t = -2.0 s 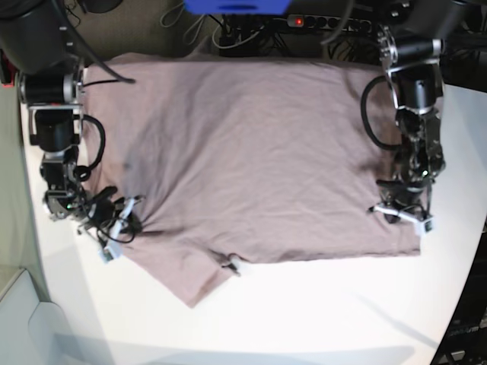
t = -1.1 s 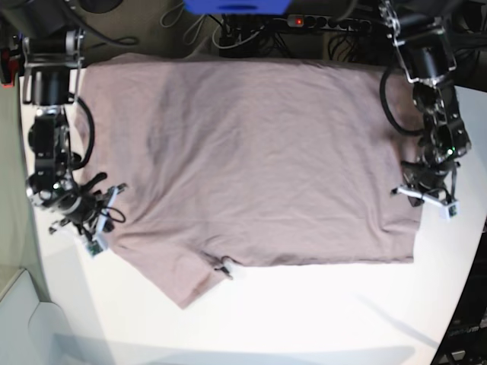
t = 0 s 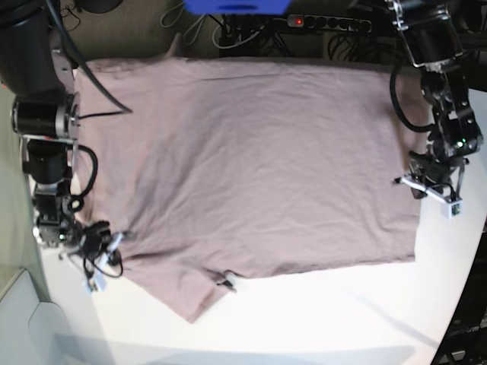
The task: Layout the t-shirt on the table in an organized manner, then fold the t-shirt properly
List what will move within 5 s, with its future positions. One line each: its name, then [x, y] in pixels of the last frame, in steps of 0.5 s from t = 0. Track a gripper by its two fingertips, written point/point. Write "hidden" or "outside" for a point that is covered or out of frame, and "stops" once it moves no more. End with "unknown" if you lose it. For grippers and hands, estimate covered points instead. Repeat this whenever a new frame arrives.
pink t-shirt: [243, 171] [243, 171] [245, 174] [246, 177] [248, 180] [248, 183] [249, 185] stops
robot's left gripper: [414, 193]/[414, 193] [399, 151]/[399, 151] [396, 196]/[395, 196] [395, 207]/[395, 207] [406, 155]/[406, 155] [409, 177]/[409, 177] [420, 191]/[420, 191] [427, 206]/[426, 206] [447, 140]/[447, 140] [457, 118]/[439, 118] [447, 94]/[428, 93]
robot's right gripper: [119, 266]/[118, 266] [118, 240]/[117, 240] [132, 169]/[131, 170] [140, 172]/[139, 172] [123, 195]/[122, 196] [117, 179]/[116, 180] [132, 142]/[131, 142] [126, 152]/[125, 152] [126, 122]/[123, 124] [142, 103]/[117, 118] [142, 104]/[117, 119]

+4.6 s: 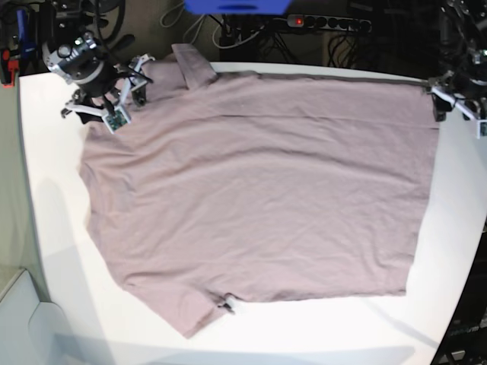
pink t-shirt: [251, 186] [251, 186] [251, 186] [251, 186] [251, 186] [251, 186] [251, 186] [251, 193] [251, 205] [251, 215] [251, 220]
robot's left gripper: [463, 117]/[438, 117] [446, 93]/[427, 92] [443, 96]/[424, 96] [431, 99]/[430, 99] [431, 98]/[430, 98] [431, 98]/[430, 98] [433, 98]/[432, 98] [446, 123]/[445, 123] [463, 150]/[462, 150] [447, 174]/[446, 174] [457, 193]/[456, 193]
robot's right gripper: [142, 105]/[117, 120] [142, 104]/[117, 119] [142, 100]/[117, 115] [134, 98]/[109, 113] [138, 74]/[112, 86] [142, 69]/[119, 79] [133, 84]/[132, 84] [123, 94]/[122, 94] [104, 131]/[103, 131] [100, 166]/[99, 167] [111, 173]/[109, 173]

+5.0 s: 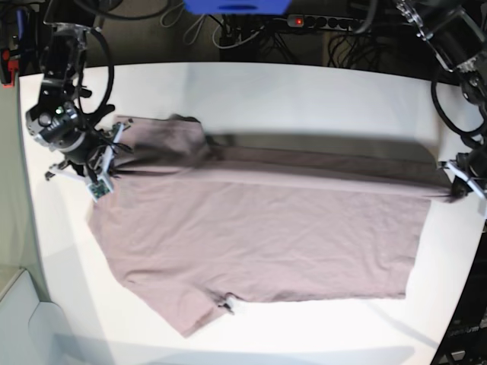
robot's left gripper: [457, 193]/[456, 193] [443, 200]/[442, 200] [442, 198]/[436, 198] [451, 198]/[437, 198] [457, 171]/[441, 172] [457, 171]/[441, 172] [458, 171]/[441, 172] [459, 168]/[443, 169] [463, 172]/[446, 172] [467, 173]/[438, 173] [450, 176]/[421, 177]
robot's right gripper: [111, 173]/[109, 173] [120, 175]/[119, 176] [124, 177]/[117, 181] [113, 179]/[90, 191] [138, 134]/[115, 144] [143, 128]/[126, 135] [126, 152]/[125, 153] [137, 218]/[135, 219] [135, 202]/[126, 206] [107, 165]/[81, 173] [107, 151]/[87, 156]

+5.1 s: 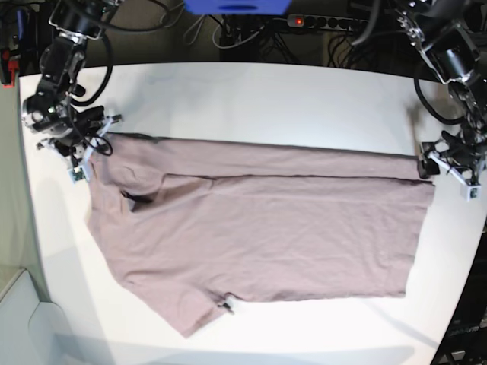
pink t-shirt: [252, 224] [252, 224] [252, 224] [251, 217] [249, 205] [247, 202] [251, 179] [254, 157] [254, 151] stops
robot's left gripper: [449, 175]/[421, 176] [438, 173]/[410, 173] [424, 173]/[423, 173] [430, 166]/[428, 166] [445, 148]/[444, 148] [462, 185]/[460, 184] [467, 139]/[465, 139] [451, 94]/[449, 93] [452, 91]/[444, 90] [458, 92]/[437, 89] [485, 116]/[465, 118]
robot's right gripper: [106, 148]/[91, 152] [104, 149]/[95, 151] [104, 148]/[95, 151] [97, 149]/[96, 149] [78, 129]/[77, 129] [48, 167]/[46, 168] [68, 119]/[67, 120] [76, 92]/[75, 92] [84, 80]/[78, 82] [84, 89]/[61, 98] [79, 126]/[55, 135]

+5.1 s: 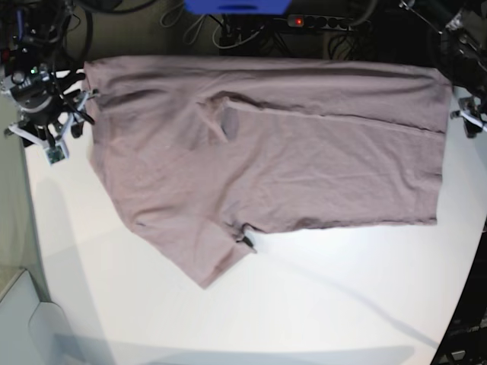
pink t-shirt: [254, 150] [254, 150] [254, 150] [254, 150] [254, 150] [255, 150] [255, 151] [256, 153] [259, 162] [260, 158] [260, 145]
robot's left gripper: outside/[470, 139] [472, 190]/[445, 196] [458, 203]/[432, 207] [448, 200]/[422, 204] [435, 210]/[411, 217] [430, 214]/[406, 219] [417, 215]/[416, 216] [420, 226]/[418, 226] [425, 241]/[423, 241] [434, 223]/[433, 223] [440, 189]/[438, 189]
robot's right gripper: [79, 140]/[55, 149] [117, 218]/[96, 227] [153, 241]/[134, 247] [152, 235]/[136, 239] [148, 234]/[146, 234] [148, 233]/[147, 234] [148, 234]/[146, 234] [143, 247]/[142, 248] [128, 261]/[127, 261] [128, 223]/[126, 223] [123, 208]/[122, 209]

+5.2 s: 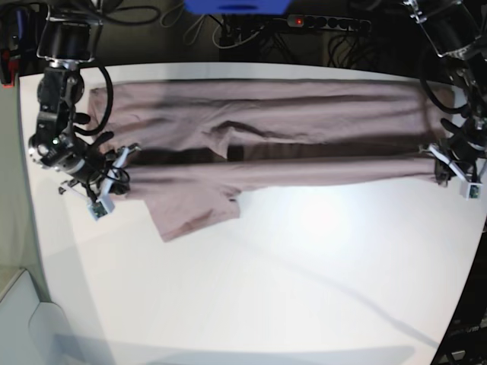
robot's left gripper: [440, 179]/[439, 179] [439, 161]/[437, 160] [430, 145]/[428, 145] stops
robot's right gripper: [126, 192]/[125, 193] [129, 189]/[128, 190] [127, 179]/[125, 180] [132, 161]/[130, 162] [134, 150]/[116, 160] [113, 183]/[89, 194] [153, 181]/[131, 192] [175, 209]/[153, 217] [175, 210]/[174, 210] [150, 217]/[149, 218] [168, 207]/[156, 212]

